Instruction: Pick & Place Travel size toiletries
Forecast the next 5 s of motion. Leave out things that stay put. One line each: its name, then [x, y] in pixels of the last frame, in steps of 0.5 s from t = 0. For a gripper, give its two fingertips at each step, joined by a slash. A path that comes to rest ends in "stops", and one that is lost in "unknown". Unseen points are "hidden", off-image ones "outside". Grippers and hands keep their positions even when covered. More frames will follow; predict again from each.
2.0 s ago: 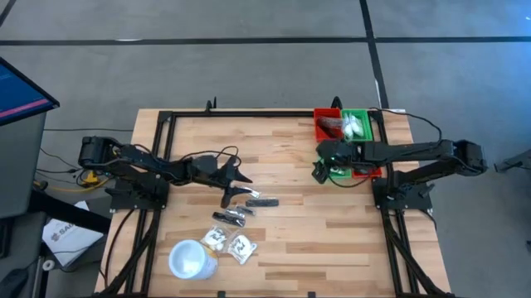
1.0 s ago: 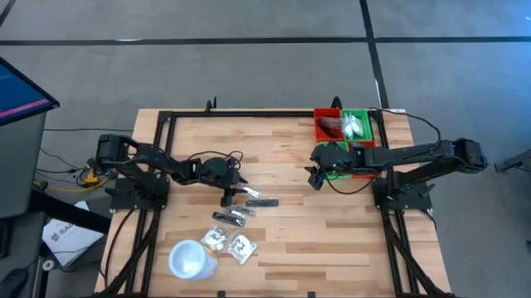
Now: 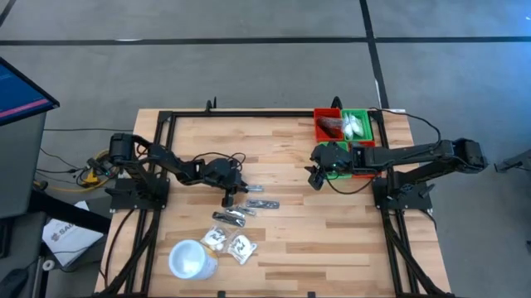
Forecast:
small clear toiletry packet: [253, 188] [254, 183] [259, 175] [264, 168] [275, 166] [285, 166] [286, 167] [289, 167] [295, 165] [300, 163] hidden
robot's left gripper: [246, 189]/[246, 191] [249, 183]/[249, 185] [254, 170]/[254, 172] [257, 166]/[257, 169] [271, 168]/[271, 171] [281, 168]/[281, 171] [281, 168]/[281, 171] [281, 166]/[281, 171] [277, 164]/[278, 174] [269, 174]/[269, 184] [268, 175]/[268, 185]
robot's right gripper: [305, 167]/[310, 160] [304, 166]/[308, 159] [296, 164]/[299, 156] [288, 165]/[290, 157] [286, 167]/[287, 159] [285, 171]/[287, 162] [285, 169]/[286, 165] [286, 170]/[286, 166] [287, 171]/[287, 167] [302, 161]/[303, 158] [323, 158]/[325, 156]

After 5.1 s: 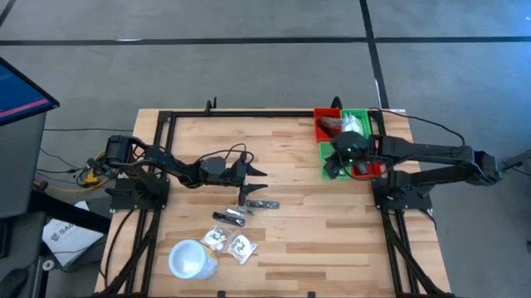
robot's left gripper: [268, 176]/[268, 185] [267, 176]/[267, 185] [265, 178]/[265, 187] [264, 178]/[265, 187] [260, 197]/[258, 206] [255, 207]/[253, 216] [255, 195]/[254, 204] [255, 197]/[254, 205] [254, 200]/[254, 203] [253, 201]/[253, 201] [255, 199]/[255, 199]
robot's right gripper: [326, 159]/[328, 156] [336, 161]/[339, 159] [335, 161]/[339, 158] [334, 161]/[339, 157] [325, 160]/[330, 155] [321, 163]/[325, 159] [318, 162]/[322, 157] [317, 161]/[321, 156] [308, 177]/[310, 172] [292, 203]/[293, 196] [286, 205]/[287, 199]

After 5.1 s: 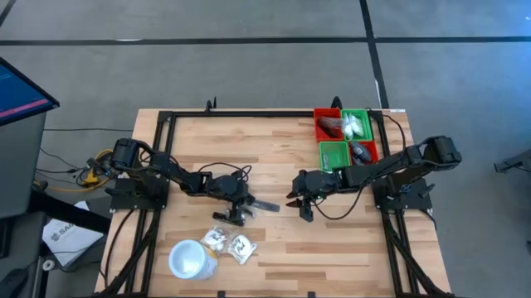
wrapped black comb: [264, 204] [265, 205] [264, 205] [264, 206] [267, 205] [280, 188] [296, 165] [312, 147] [322, 134] [327, 130] [329, 130]
robot's right gripper: [286, 205]/[286, 199] [279, 211]/[280, 202] [274, 213]/[275, 203] [274, 211]/[274, 208] [276, 208]/[276, 208] [289, 192]/[289, 192] [307, 169]/[307, 169] [321, 152]/[321, 152] [330, 139]/[330, 139] [337, 132]/[337, 132] [334, 127]/[336, 126]

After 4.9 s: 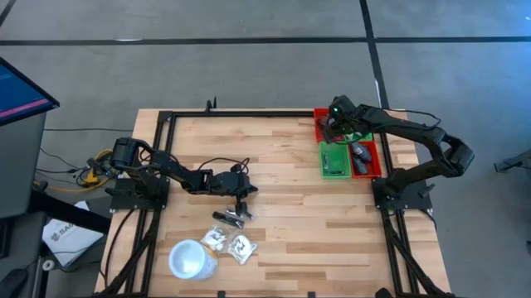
small clear toiletry packet: [246, 214] [246, 214] [246, 214] [246, 213] [246, 212] [252, 204] [260, 193] [261, 174] [258, 168] stops
robot's left gripper: [258, 190]/[258, 190] [255, 198]/[255, 198] [251, 207]/[249, 215] [251, 207]/[249, 217] [250, 208]/[248, 216] [250, 209]/[250, 211] [263, 191]/[263, 194] [264, 172]/[264, 175] stops
robot's right gripper: [334, 127]/[336, 126] [331, 128]/[333, 126] [326, 129]/[328, 128] [326, 129]/[327, 127] [326, 129]/[327, 127] [325, 129]/[327, 128] [300, 144]/[301, 142] [282, 160]/[283, 157] [272, 168]/[272, 165] [272, 171]/[271, 165] [264, 174]/[264, 161]

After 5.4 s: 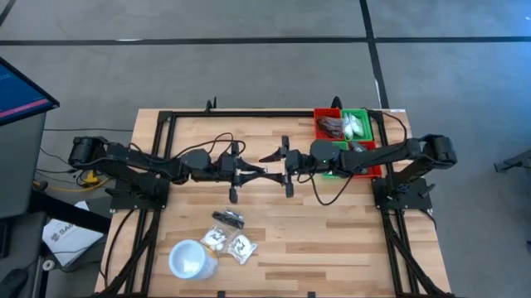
small clear toiletry packet: [259, 171] [259, 171] [260, 171] [276, 169] [296, 166] hidden hidden hidden hidden [335, 164] [335, 164]
robot's left gripper: [263, 171]/[263, 174] [263, 171]/[263, 174] [263, 169]/[263, 175] [263, 169]/[263, 179] [260, 175]/[260, 184] [259, 182]/[258, 191] [258, 189]/[257, 198] [255, 190]/[254, 199] [254, 191]/[253, 200] [252, 192]/[251, 201] [240, 201]/[238, 210]
robot's right gripper: [259, 174]/[258, 162] [259, 171]/[259, 168] [260, 171]/[259, 168] [268, 169]/[268, 167] [293, 163]/[294, 160] [315, 156]/[316, 154] [326, 150]/[328, 149] [328, 147]/[330, 146] [327, 145]/[332, 142] [326, 147]/[331, 143] [321, 146]/[326, 142]

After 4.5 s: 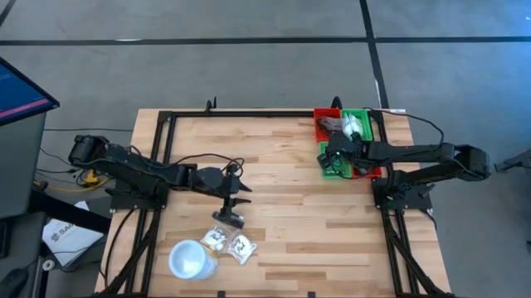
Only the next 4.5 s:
small clear toiletry packet: [235, 214] [235, 214] [235, 214] [235, 214] [235, 214] [234, 211] [244, 196] [251, 176] [253, 167] [270, 163]
robot's left gripper: [252, 192]/[251, 201] [240, 201]/[238, 210] [230, 205]/[228, 213] [228, 206]/[227, 214] [229, 208]/[228, 214] [229, 211]/[229, 213] [239, 197]/[239, 199] [249, 177]/[249, 180] [251, 167]/[251, 169] [270, 165]/[270, 167]
robot's right gripper: [326, 147]/[331, 143] [321, 146]/[326, 142] [316, 147]/[321, 143] [316, 147]/[321, 143] [316, 147]/[321, 143] [316, 147]/[320, 143] [309, 150]/[313, 145] [295, 160]/[297, 154] [290, 164]/[292, 157] [290, 166]/[292, 159]

